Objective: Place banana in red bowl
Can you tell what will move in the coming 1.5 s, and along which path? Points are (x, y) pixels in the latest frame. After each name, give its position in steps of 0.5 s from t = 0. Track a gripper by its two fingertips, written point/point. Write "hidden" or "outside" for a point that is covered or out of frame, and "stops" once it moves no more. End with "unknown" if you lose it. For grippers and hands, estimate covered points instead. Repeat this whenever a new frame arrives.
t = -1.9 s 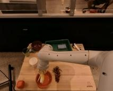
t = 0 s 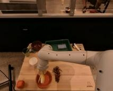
peeled banana: (42, 78) (43, 78) (43, 78) (45, 78)
robot's right gripper: (42, 75)/(41, 75) (45, 75)/(38, 76) (49, 74)/(35, 76) (50, 73)/(36, 75)

